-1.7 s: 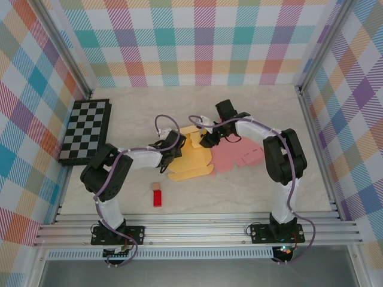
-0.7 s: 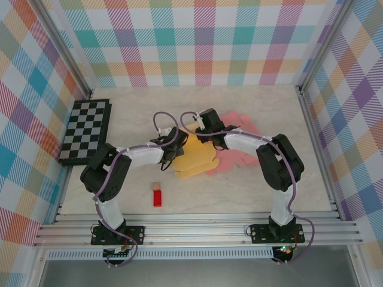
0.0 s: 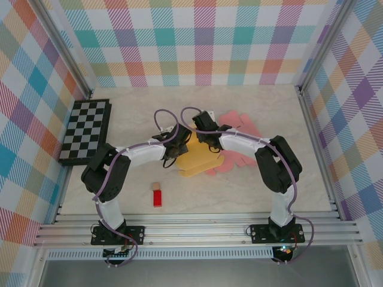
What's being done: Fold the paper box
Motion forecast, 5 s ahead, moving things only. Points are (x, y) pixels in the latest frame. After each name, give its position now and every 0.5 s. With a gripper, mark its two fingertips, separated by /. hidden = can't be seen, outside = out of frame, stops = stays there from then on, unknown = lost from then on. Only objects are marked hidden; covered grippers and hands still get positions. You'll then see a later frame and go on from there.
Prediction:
yellow paper box: (197, 149) (196, 149) (196, 149) (195, 147) (194, 143) (192, 141) (192, 140) (195, 133) (194, 112) (199, 126) (204, 141)
robot's left gripper: (176, 148)/(177, 148) (174, 151)/(174, 151) (175, 150)/(175, 150) (175, 148)/(176, 148) (176, 148)/(176, 147) (177, 147)/(178, 147) (174, 151)/(180, 146) (172, 146)/(185, 137) (144, 126)/(161, 123) (167, 119)/(180, 124) (198, 135)/(205, 148)
robot's right gripper: (205, 131)/(209, 131) (203, 135)/(213, 133) (206, 132)/(215, 129) (211, 133)/(221, 132) (214, 152)/(223, 156) (203, 154)/(204, 154) (203, 153)/(204, 153) (210, 149)/(210, 149) (220, 120)/(221, 120) (229, 129)/(228, 129) (224, 132)/(224, 131)

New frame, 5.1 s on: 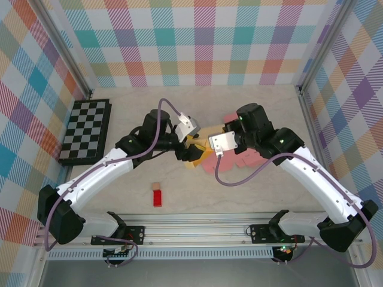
yellow paper box: (205, 143) (209, 152) (213, 160) (215, 166) (212, 166) (208, 164) (206, 159) (208, 160) (212, 166) (211, 168) (211, 169)
robot's left gripper: (199, 136)/(205, 150) (193, 139)/(199, 156) (196, 142)/(201, 157) (202, 147)/(207, 162) (204, 150)/(207, 159) (203, 151)/(203, 151) (198, 144)/(198, 144) (201, 154)/(201, 155) (199, 161)/(200, 162) (195, 162)/(197, 164) (196, 165)/(199, 169)
robot's right gripper: (224, 132)/(224, 132) (224, 135)/(224, 135) (223, 137)/(223, 136) (221, 139)/(220, 139) (219, 140)/(219, 139) (222, 144)/(219, 130) (238, 110)/(255, 105) (226, 109)/(238, 113) (216, 138)/(227, 140) (206, 143)/(216, 146) (203, 145)/(212, 148)

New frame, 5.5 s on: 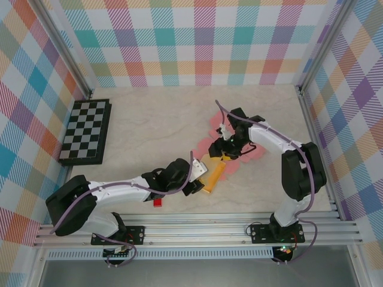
yellow paper box: (211, 172) (213, 172) (214, 172) (216, 172) (219, 173) (222, 173) (222, 168) (220, 160) (211, 160) (196, 160) (195, 160)
robot's left gripper: (197, 173)/(203, 182) (198, 175)/(204, 184) (202, 173)/(208, 182) (199, 175)/(209, 193) (191, 167)/(206, 177) (189, 167)/(206, 173) (189, 158)/(207, 165) (190, 147)/(206, 156) (178, 143)/(195, 149) (166, 153)/(185, 153) (171, 159)/(189, 152)
robot's right gripper: (210, 158)/(219, 159) (215, 161)/(224, 162) (218, 160)/(228, 160) (222, 164)/(232, 164) (223, 165)/(233, 165) (227, 166)/(238, 165) (232, 167)/(245, 165) (228, 154)/(242, 151) (216, 151)/(227, 149) (206, 154)/(216, 154) (206, 154)/(216, 153)

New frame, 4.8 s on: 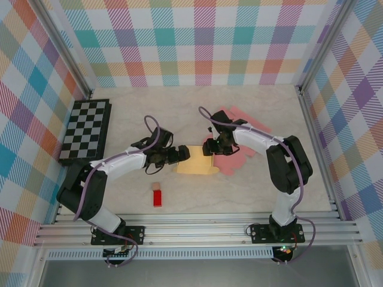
robot's left gripper: (168, 161)/(186, 155) (175, 162)/(193, 154) (173, 169)/(191, 159) (177, 170)/(195, 159) stops
robot's right gripper: (206, 154)/(216, 153) (205, 154)/(216, 154) (205, 154)/(215, 154) (205, 154)/(215, 154) (205, 154)/(215, 154) (205, 154)/(215, 154) (207, 155)/(218, 154) (210, 162)/(218, 162) (208, 169)/(215, 170) stops

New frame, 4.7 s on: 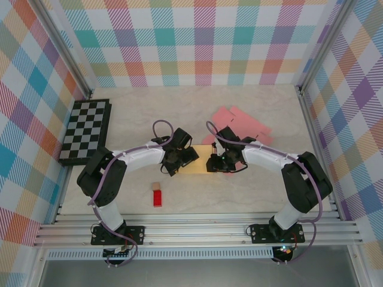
yellow paper box: (196, 160) (196, 160) (196, 159) (197, 158) (197, 157) (195, 154) (193, 151) (192, 149) (193, 152) stops
flat pink cardboard box blank: (235, 139) (235, 139) (235, 139) (236, 138) (234, 137) (228, 131) (222, 125) (218, 122) stops
robot's left gripper: (178, 170)/(194, 160) (179, 170)/(194, 160) (179, 170)/(195, 160) (180, 169)/(196, 159) (181, 168)/(196, 157) (180, 165)/(195, 155) (181, 163)/(195, 152) (181, 163)/(196, 152) (177, 164)/(194, 154) (179, 130)/(195, 126) (189, 139)/(202, 137)
robot's right gripper: (208, 170)/(214, 171) (209, 172)/(214, 172) (211, 173)/(216, 172) (214, 174)/(218, 174) (214, 172)/(214, 172) (211, 166)/(212, 167) (206, 153)/(207, 153) (206, 151)/(207, 152) (213, 148)/(215, 149) (217, 144)/(218, 145) (214, 149)/(215, 150)

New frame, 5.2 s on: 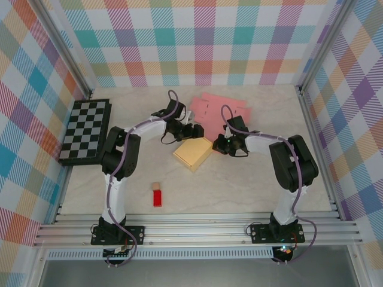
yellow paper box: (193, 154) (195, 155) (196, 157) (197, 159) (198, 161) (199, 163) (200, 164) (199, 163) (200, 164) (200, 164) (198, 156)
robot's left gripper: (191, 138)/(204, 136) (195, 139)/(206, 136) (193, 144)/(205, 140) (180, 152)/(194, 146) (183, 168)/(196, 163) (184, 170)/(197, 164) (182, 171)/(196, 163) (181, 170)/(196, 161) (175, 169)/(192, 161) (185, 179)/(199, 168) (185, 168)/(194, 160)
robot's right gripper: (213, 148)/(213, 149) (212, 145)/(212, 145) (214, 148)/(214, 148) (220, 156)/(221, 156) (211, 180)/(211, 181) (204, 181)/(204, 182) (203, 181)/(203, 181) (205, 177)/(207, 179) (209, 146)/(220, 146) (202, 148)/(211, 146) (204, 144)/(208, 144)

